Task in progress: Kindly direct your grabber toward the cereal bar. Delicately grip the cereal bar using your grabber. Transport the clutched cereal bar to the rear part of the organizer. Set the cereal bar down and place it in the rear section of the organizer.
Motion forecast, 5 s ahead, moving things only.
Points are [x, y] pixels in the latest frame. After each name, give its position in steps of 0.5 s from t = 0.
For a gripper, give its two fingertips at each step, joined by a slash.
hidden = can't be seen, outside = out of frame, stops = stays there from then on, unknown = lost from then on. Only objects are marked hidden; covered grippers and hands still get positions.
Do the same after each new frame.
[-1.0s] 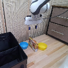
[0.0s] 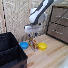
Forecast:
yellow cereal bar box: [33, 44] [33, 44] [33, 44] [33, 44] [33, 42] [33, 36] [33, 29] [32, 23] [32, 19] [28, 19] [22, 22]
gripper: [36, 36]/[30, 37] [36, 40]/[31, 42] [36, 43]/[31, 44] [35, 43]/[32, 44] [34, 41]/[33, 41] [35, 34]/[34, 34] [34, 28]/[32, 28] [34, 22]/[32, 22] [34, 17]/[32, 17] [30, 18]/[28, 17] [23, 21]/[22, 20]

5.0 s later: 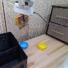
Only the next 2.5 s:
yellow cereal bar box: [22, 22] [14, 27] [8, 30] [6, 33] [3, 36] [1, 38]
gripper: [23, 21]/[22, 20] [16, 25]/[14, 25] [9, 28]/[8, 27] [2, 28]/[1, 27] outside [0, 37]/outside

